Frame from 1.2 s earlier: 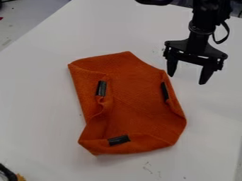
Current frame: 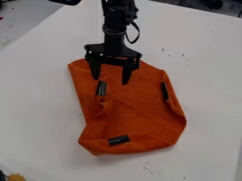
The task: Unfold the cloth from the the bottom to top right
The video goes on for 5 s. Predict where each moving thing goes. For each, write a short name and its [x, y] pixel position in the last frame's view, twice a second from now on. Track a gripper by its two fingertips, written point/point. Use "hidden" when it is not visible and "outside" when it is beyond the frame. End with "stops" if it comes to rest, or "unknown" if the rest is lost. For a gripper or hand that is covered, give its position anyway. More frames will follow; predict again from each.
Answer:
orange cloth: [128, 105] [128, 105] [128, 105] [128, 105] [128, 105] [128, 105] [126, 105] [119, 107] [109, 108] [104, 110] [104, 110]
black robot gripper: [96, 80]/[124, 85] [88, 85]/[115, 88] [91, 90]/[108, 92] [95, 93]/[104, 94] [92, 92]/[107, 94] [98, 93]/[103, 95] [77, 92]/[82, 94] [52, 99]/[57, 101] [30, 108]/[36, 111] [13, 112]/[28, 112] [3, 115]/[28, 112]

